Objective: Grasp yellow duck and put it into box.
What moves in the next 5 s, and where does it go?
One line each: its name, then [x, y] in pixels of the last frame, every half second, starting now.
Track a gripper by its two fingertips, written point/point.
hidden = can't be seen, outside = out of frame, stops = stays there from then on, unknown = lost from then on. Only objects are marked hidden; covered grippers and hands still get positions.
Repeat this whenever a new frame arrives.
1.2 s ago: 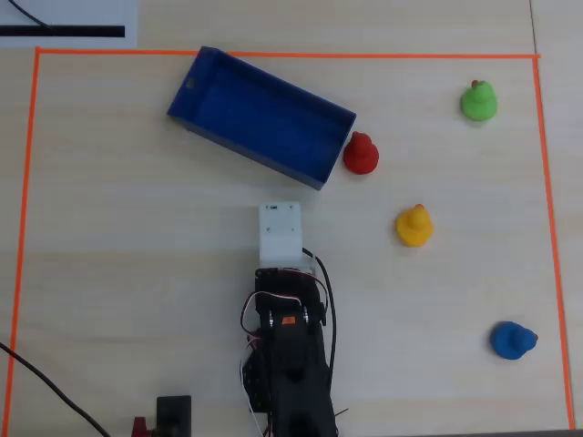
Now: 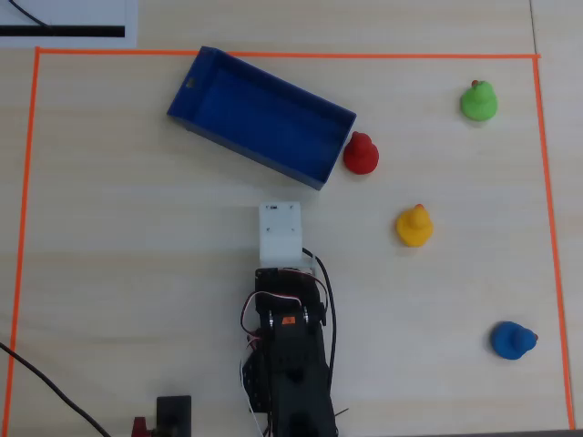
gripper: [282, 271]/[282, 271] [282, 271]/[282, 271] [282, 271]/[282, 271] [282, 271]/[282, 271] [288, 194]/[288, 194] [439, 180]/[427, 156] [427, 237]/[409, 204] [429, 239]/[413, 210] [439, 234]/[436, 228] [434, 185]/[430, 178] [279, 141]/[272, 137]

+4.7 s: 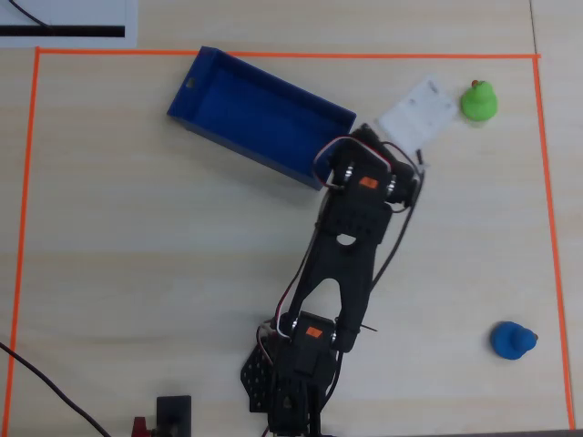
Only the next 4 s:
yellow rubber duck: hidden hidden [286, 83] hidden hidden [278, 114] stops
gripper: [364, 157]/[359, 151] [274, 118]/[267, 114] [286, 67]/[274, 61] [297, 83]/[279, 74] [321, 100]/[313, 96] [290, 246]/[290, 246] [280, 267]/[280, 267] [280, 271]/[279, 271] [280, 272]/[279, 272]

